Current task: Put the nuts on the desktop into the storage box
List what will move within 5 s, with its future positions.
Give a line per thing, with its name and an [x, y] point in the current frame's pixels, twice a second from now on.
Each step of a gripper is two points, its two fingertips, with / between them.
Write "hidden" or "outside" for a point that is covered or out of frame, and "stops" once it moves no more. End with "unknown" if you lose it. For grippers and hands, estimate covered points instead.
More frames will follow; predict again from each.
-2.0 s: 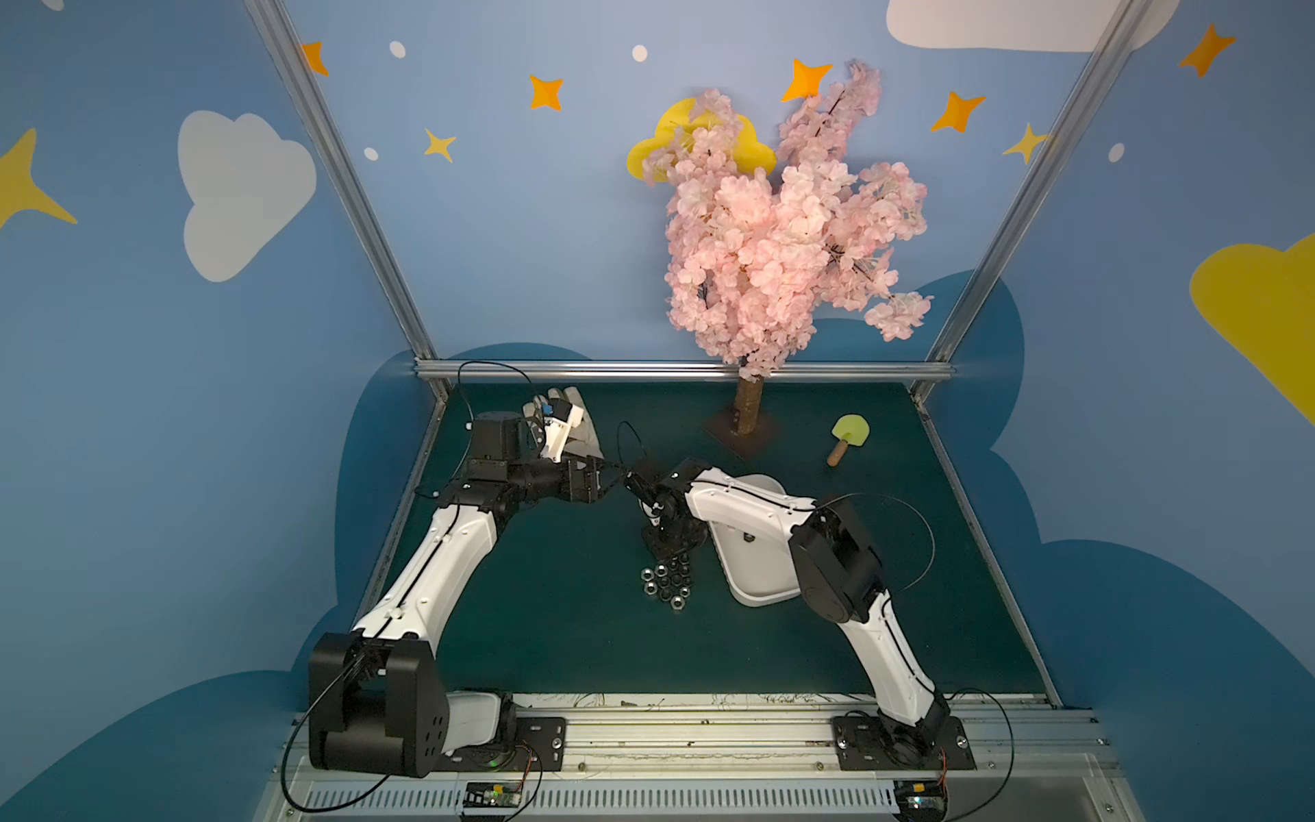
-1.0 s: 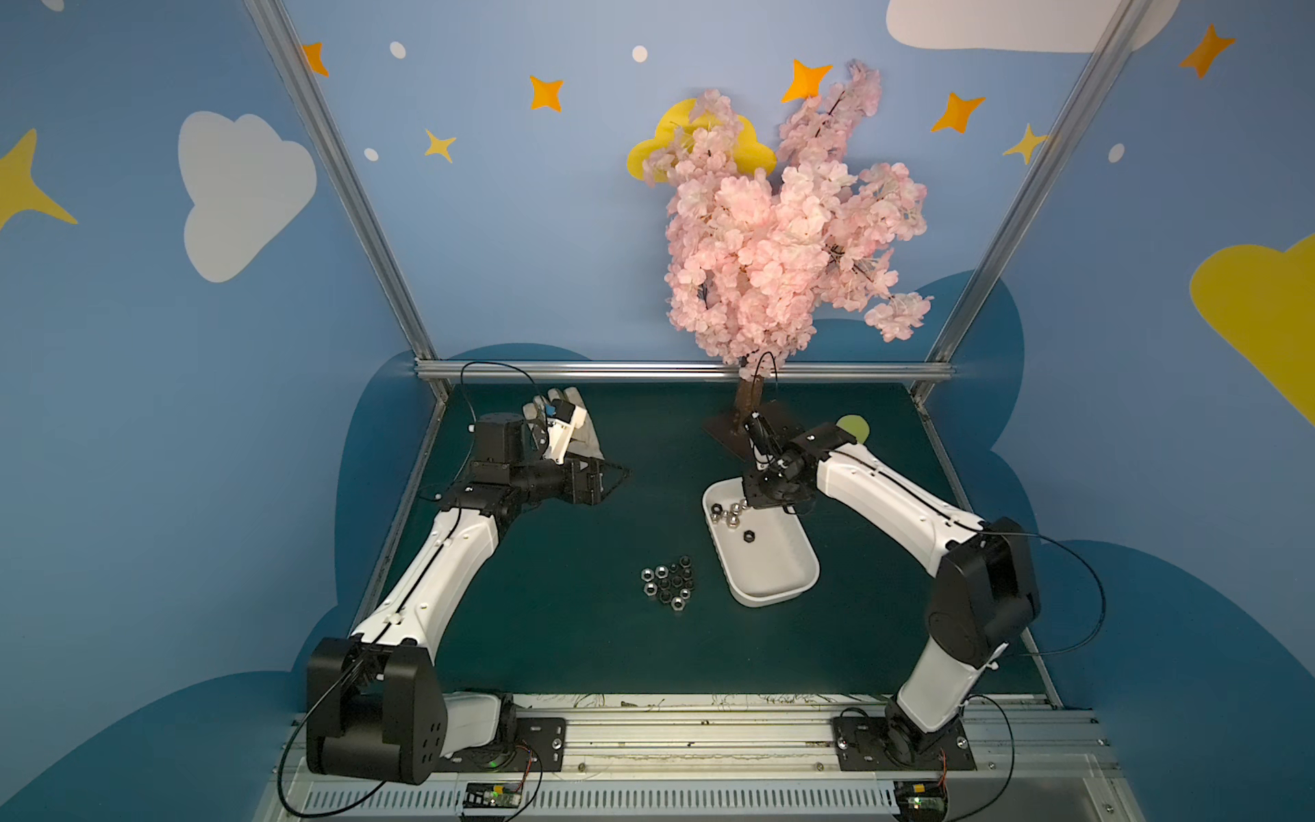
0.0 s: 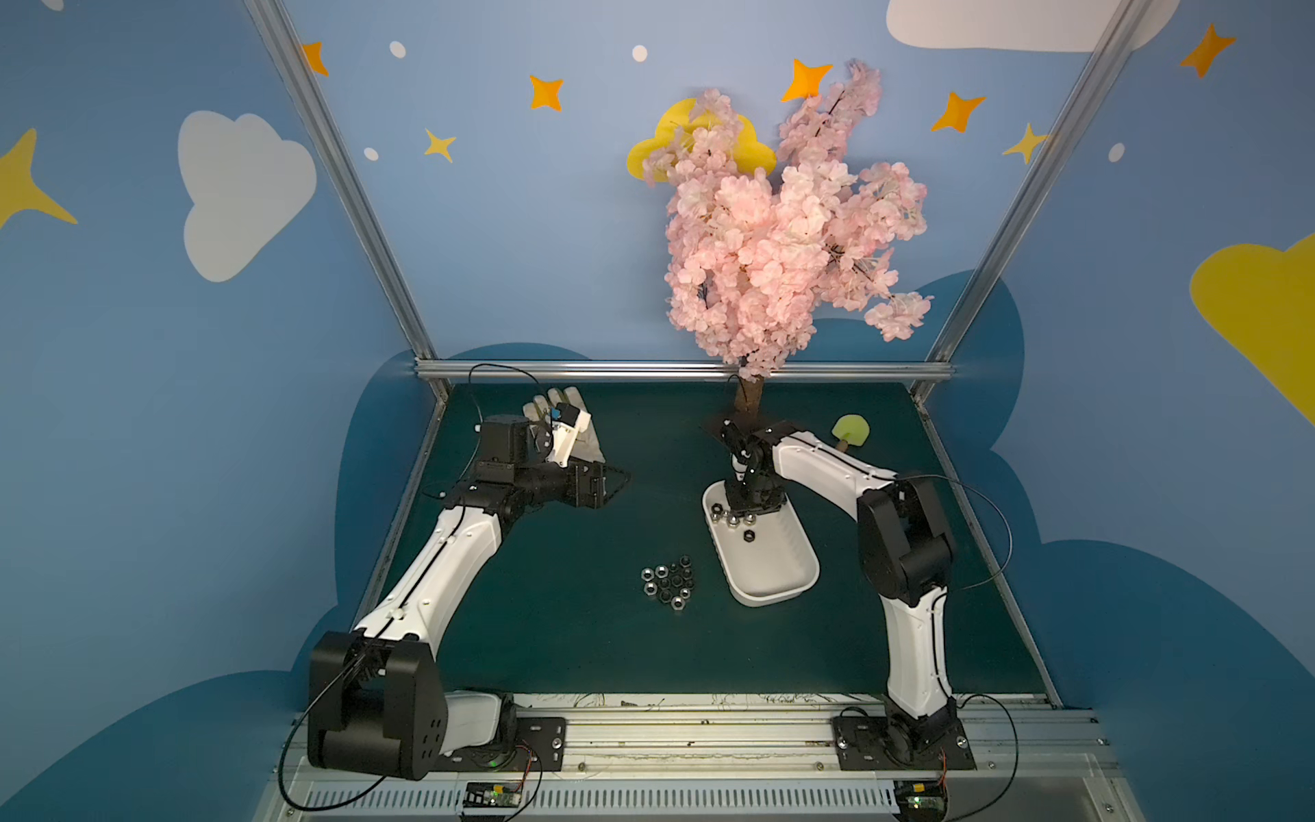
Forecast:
black nut: [684, 563] [684, 563] [684, 563] [684, 563] hidden hidden hidden [754, 528] [754, 528] hidden hidden
left gripper: [629, 483]/[629, 471] [629, 483]/[629, 471] [629, 483]/[629, 471] [629, 483]/[629, 471] [628, 483]/[628, 471] [627, 483]/[627, 471] [625, 483]/[625, 471] [625, 483]/[625, 471] [625, 483]/[625, 471] [616, 480]/[616, 466] [604, 474]/[604, 460]
right gripper: [738, 514]/[754, 512] [709, 525]/[724, 519] [681, 547]/[697, 543] [676, 562]/[690, 558] [681, 551]/[693, 547] [714, 522]/[726, 518] [734, 531]/[747, 527] [735, 539]/[750, 535] [721, 526]/[738, 521] [677, 543]/[692, 538] [642, 573]/[659, 567]

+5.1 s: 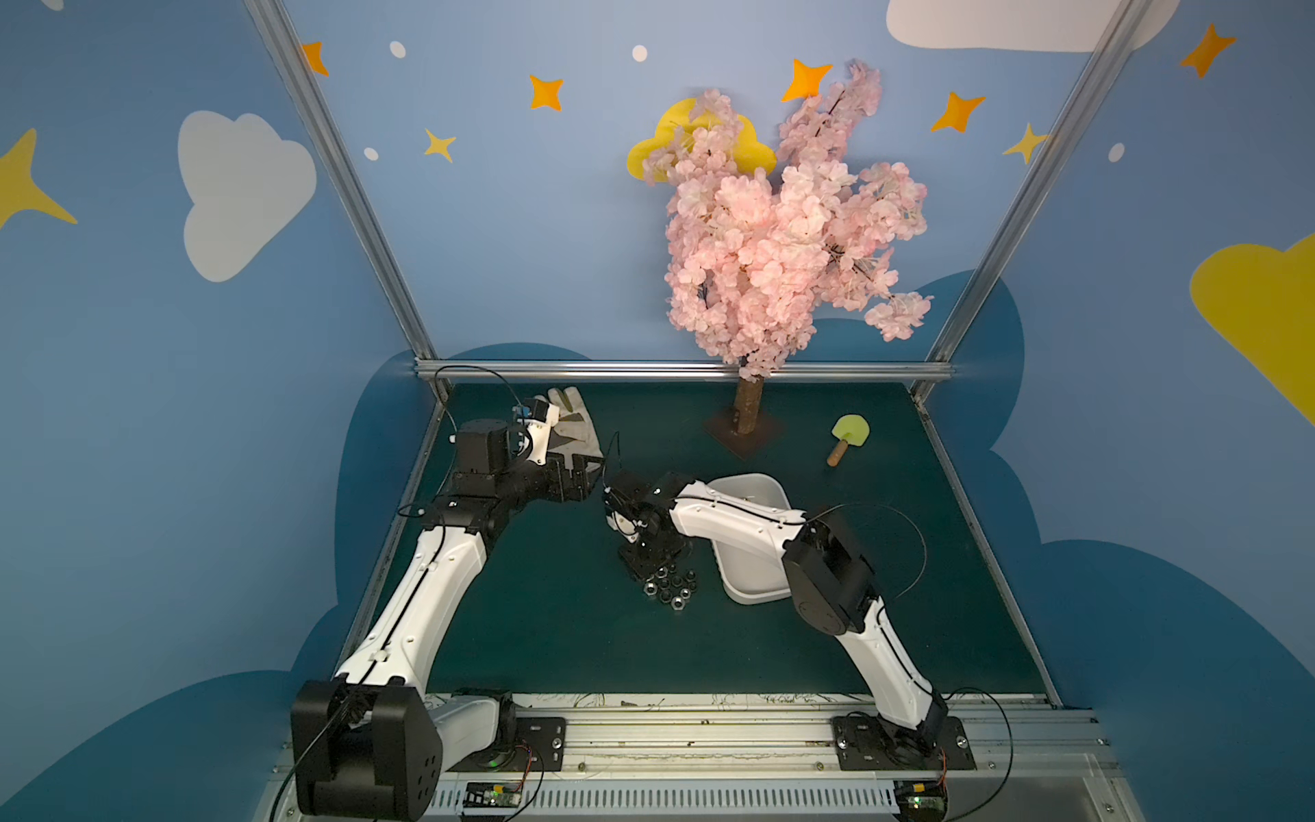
right gripper: [639, 577]/[655, 571] [641, 580]/[653, 571] [660, 534]/[672, 528] [728, 521]/[740, 517] [741, 537]/[753, 533] [741, 529]/[756, 525] [686, 544]/[700, 538] [658, 564]/[673, 558] [655, 577]/[670, 571] [655, 577]/[668, 571] [725, 514]/[737, 510]

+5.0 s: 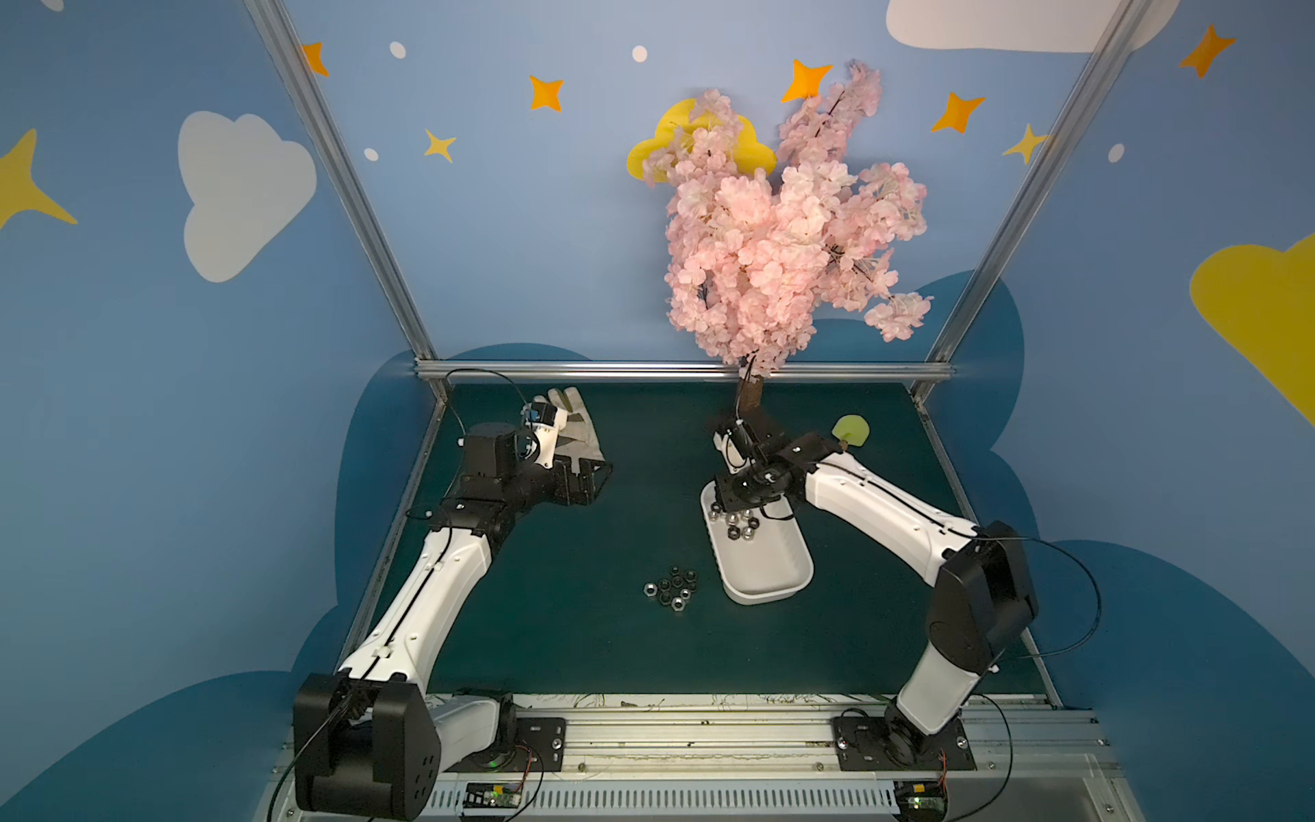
black nut: [674, 573] [674, 573] [674, 573] [674, 573] [674, 573] [674, 573] [674, 573] hidden hidden hidden [742, 538]
right gripper: [725, 514]/[738, 510] [734, 521]/[748, 517] [743, 528]/[759, 524] [727, 530]/[742, 525] [695, 547]/[711, 540] [666, 573]/[682, 567] [679, 564]/[691, 558] [717, 536]/[729, 530] [751, 549]/[764, 545] [737, 546]/[750, 542] [726, 535]/[740, 531]

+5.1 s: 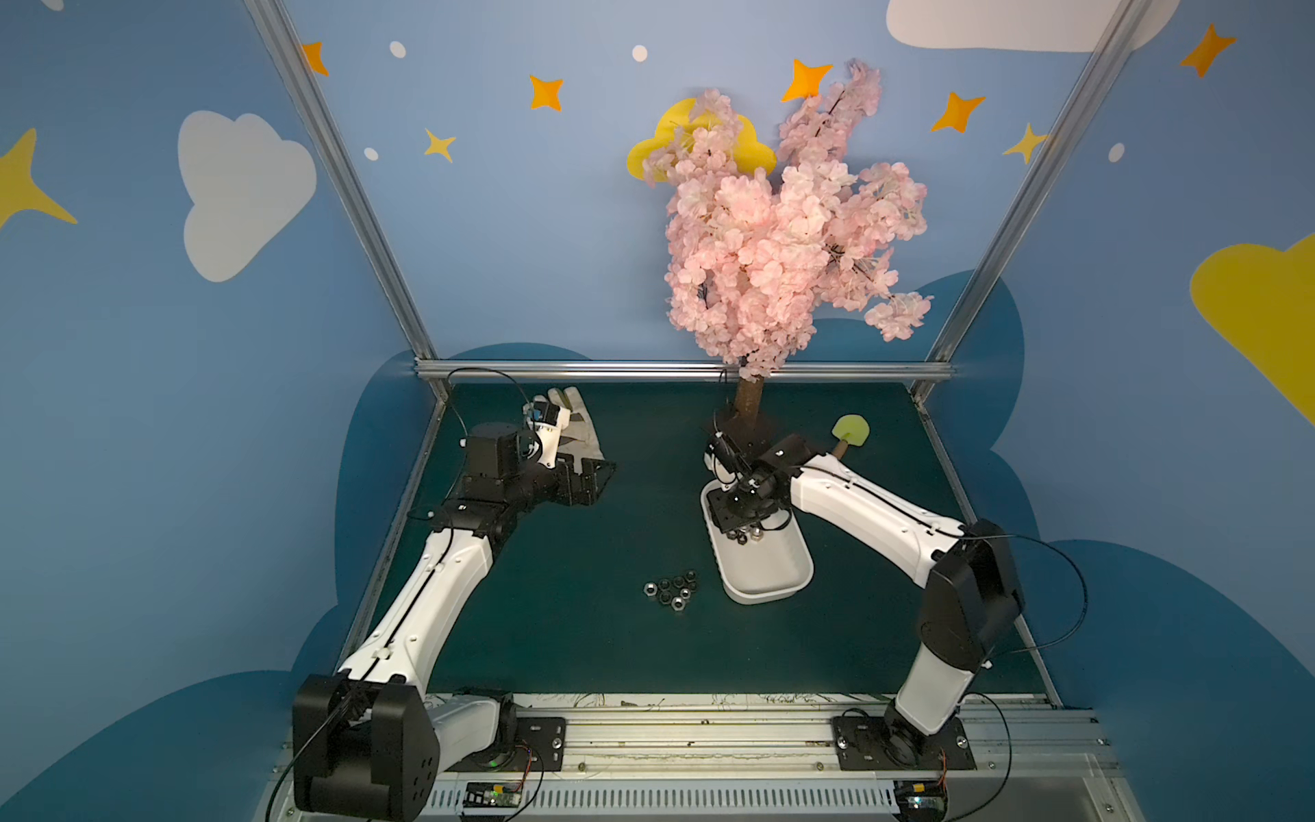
black nut: [690, 573] [690, 573] [690, 573] [690, 573] hidden hidden hidden hidden hidden [768, 545] [768, 545]
right gripper: [723, 532]/[738, 528] [676, 567]/[690, 561] [680, 575]/[697, 569] [681, 576]/[697, 570] [683, 578]/[697, 572] [687, 578]/[699, 572] [689, 574]/[702, 568] [734, 552]/[746, 547] [764, 543]/[777, 539] [762, 542]/[777, 538] [750, 522]/[766, 517]

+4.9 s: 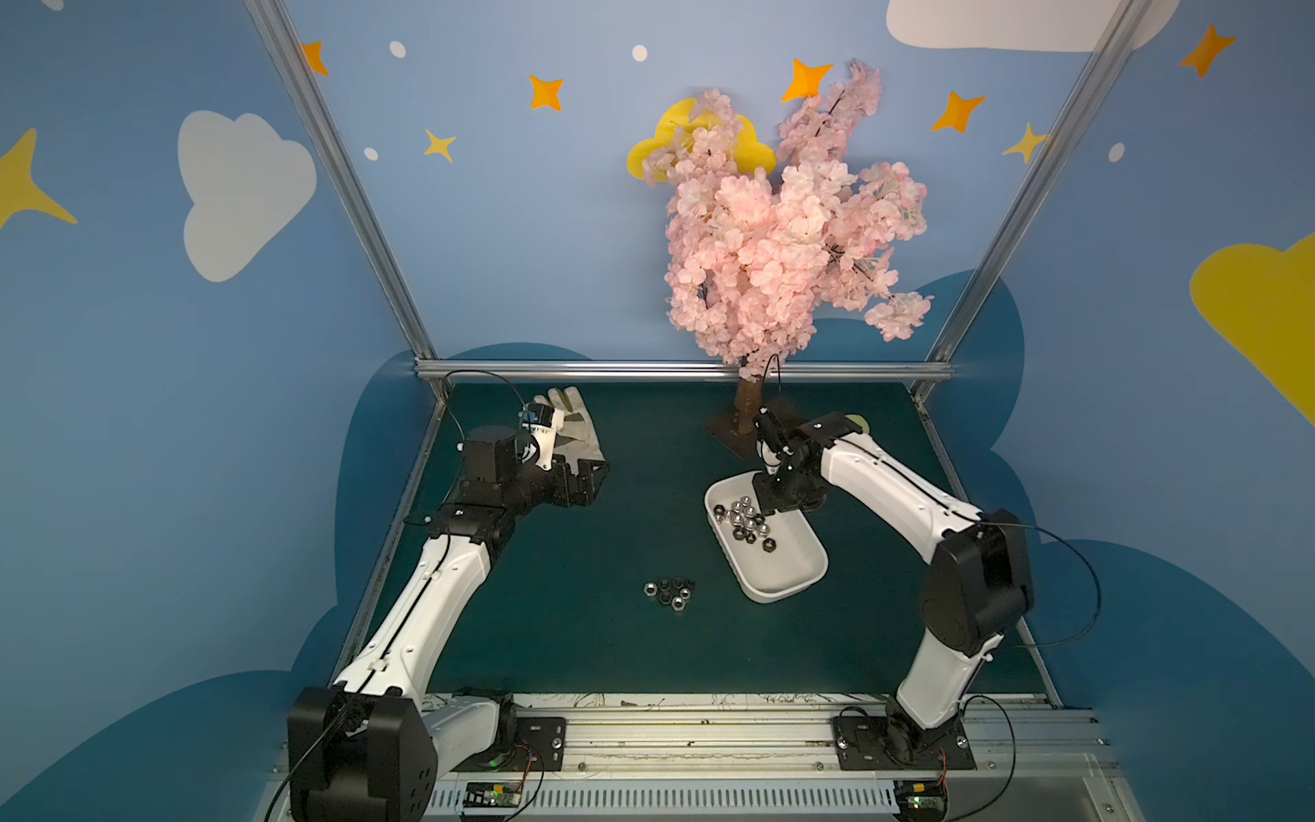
right gripper: [760, 516]/[777, 512] [711, 547]/[725, 540] [690, 577]/[705, 571] [682, 589]/[697, 583] [682, 588]/[697, 582] [682, 584]/[695, 578] [682, 582]/[694, 576] [750, 544]/[762, 539] [765, 557]/[777, 553] [751, 555]/[767, 551] [720, 561]/[736, 556]

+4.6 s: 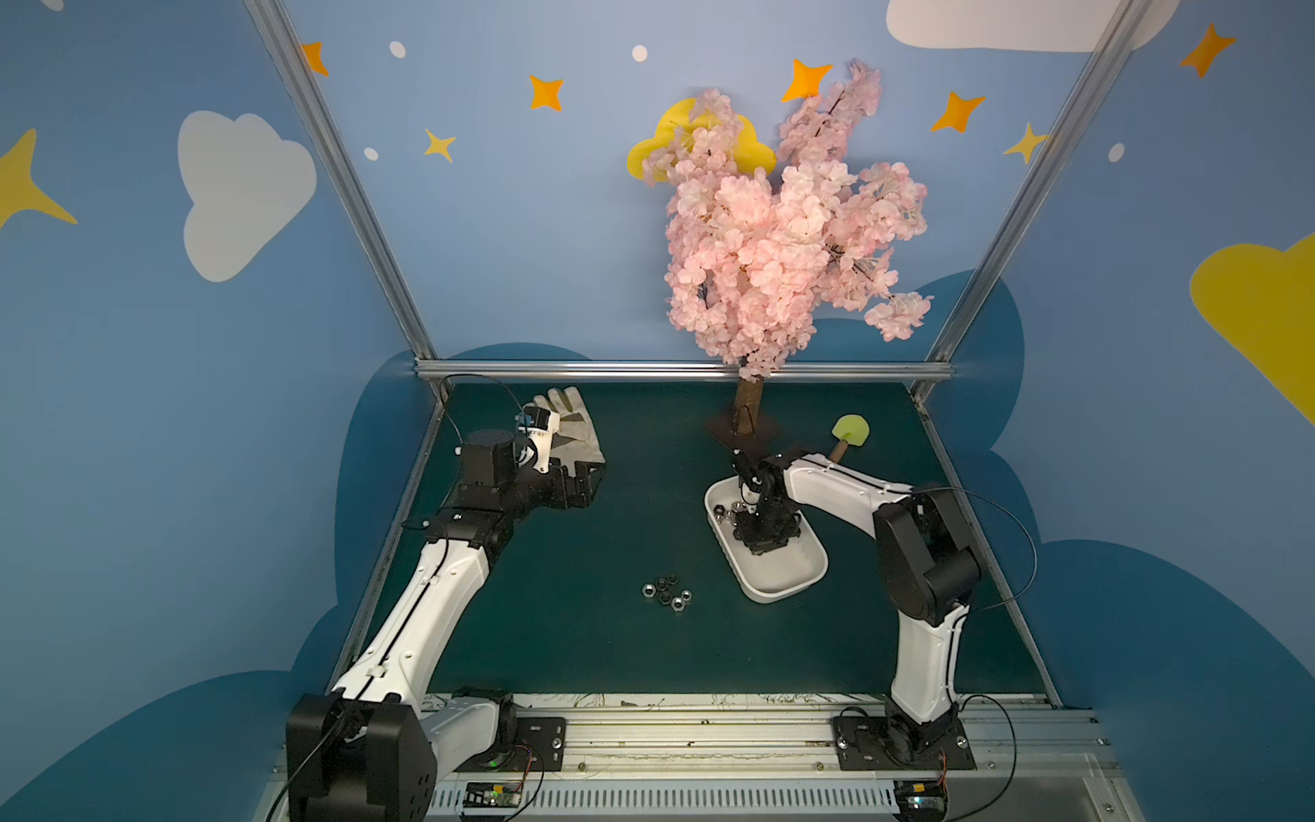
silver nut: [649, 590] [649, 590] [649, 590] hidden hidden hidden hidden hidden [711, 600] hidden hidden
right gripper: [748, 553]/[764, 549] [713, 563]/[728, 558] [678, 573]/[692, 568] [645, 598]/[660, 592] [641, 602]/[655, 596] [644, 605]/[657, 598] [646, 605]/[659, 599] [659, 590]/[671, 583] [690, 574]/[703, 567] [705, 613]/[720, 606] [702, 615]/[716, 609]

